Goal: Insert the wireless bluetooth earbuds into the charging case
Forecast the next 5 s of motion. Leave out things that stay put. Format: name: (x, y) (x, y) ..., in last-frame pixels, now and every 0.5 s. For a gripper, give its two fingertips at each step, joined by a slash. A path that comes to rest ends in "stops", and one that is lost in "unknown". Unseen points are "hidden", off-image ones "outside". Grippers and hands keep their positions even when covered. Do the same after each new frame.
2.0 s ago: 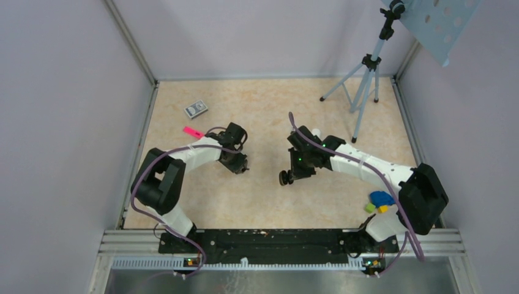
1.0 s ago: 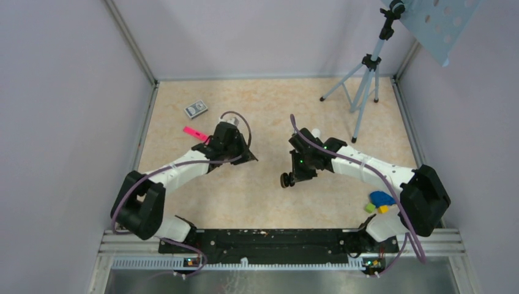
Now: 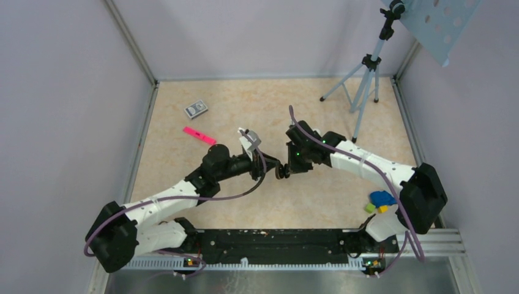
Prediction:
black earbud charging case: (282, 171) (281, 173) (283, 173) (292, 178) stops
small black earbud: (278, 165) (281, 166) (281, 166) (281, 159) (283, 164) (286, 167) (287, 168) (288, 170) stops
robot's left gripper: (277, 160)/(278, 162) (281, 164)/(281, 166) (282, 165)/(282, 167) (280, 155)/(281, 157) (282, 161)/(282, 163) (286, 165)/(287, 167) (286, 165)/(286, 167) (287, 168)/(288, 170) stops
robot's right gripper: (288, 172)/(290, 172) (287, 174)/(288, 174) (288, 175)/(289, 175) (298, 178)/(300, 177) (294, 176)/(296, 175) (292, 173)/(293, 172) (295, 176)/(296, 175) stops

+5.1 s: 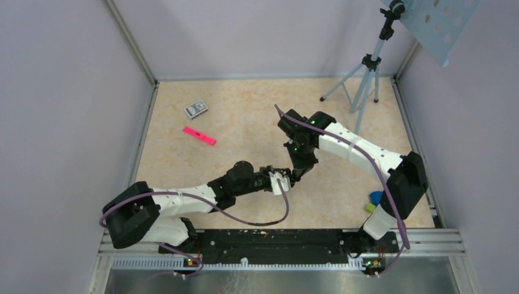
black earbud charging case: (290, 176) (290, 175) (290, 171) (293, 166) stops
robot's left gripper: (289, 171)/(290, 173) (289, 169)/(289, 171) (288, 165)/(288, 167) (290, 159)/(291, 161) (291, 159)/(291, 161) (290, 156)/(291, 157) (290, 155)/(290, 156) (289, 155)/(290, 157) (288, 153)/(289, 155) (286, 155)/(287, 156) (285, 160)/(285, 160)
robot's right gripper: (298, 175)/(300, 175) (298, 171)/(300, 170) (299, 167)/(300, 166) (300, 163)/(301, 162) stops

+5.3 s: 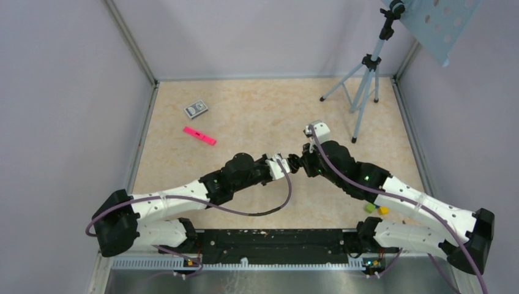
robot's left gripper: (284, 164)/(284, 164) (278, 157)/(279, 160) (267, 142)/(283, 152) (278, 141)/(288, 146) (282, 143)/(291, 147) (278, 158)/(289, 151) (285, 163)/(293, 152) (288, 162)/(294, 153) (289, 161)/(294, 154) stops

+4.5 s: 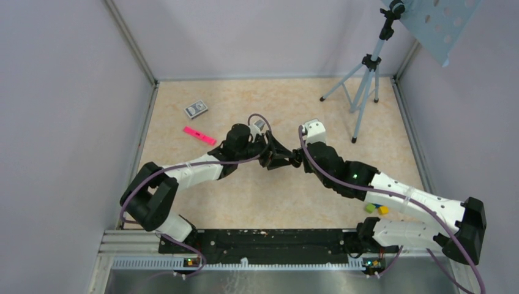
robot's right gripper: (304, 152)/(304, 152) (305, 152)/(305, 151) (303, 153)/(311, 151) (311, 139)/(322, 139) (304, 161)/(308, 161) (301, 160)/(304, 159) stops

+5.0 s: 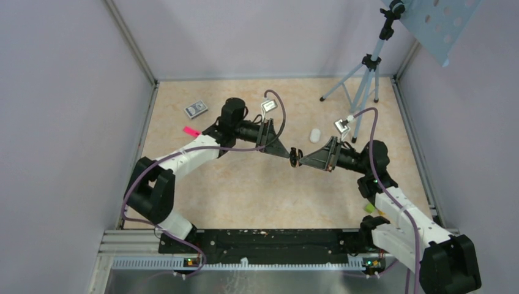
robot's left gripper: (288, 155)/(289, 155) (285, 128)/(293, 140) (290, 138)/(296, 152) (291, 142)/(296, 153) (291, 144)/(296, 153) (294, 148)/(296, 153) (294, 149)/(295, 152) (293, 153)/(294, 156) (289, 147)/(294, 158) (289, 140)/(295, 156) (294, 143)/(297, 157)

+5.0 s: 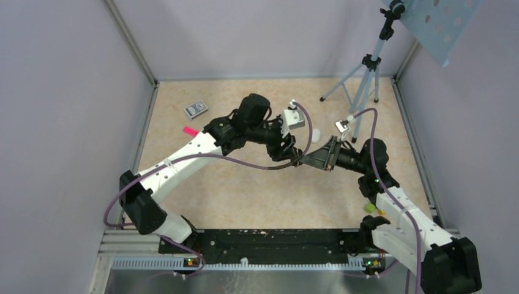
robot's left gripper: (294, 143)/(297, 157) (295, 147)/(297, 155) (295, 148)/(297, 155) (293, 150)/(296, 158) (290, 146)/(296, 156) (288, 139)/(294, 148) (284, 139)/(290, 146) (287, 148)/(292, 153) (287, 150)/(292, 154) (286, 150)/(291, 154) (284, 145)/(291, 150)

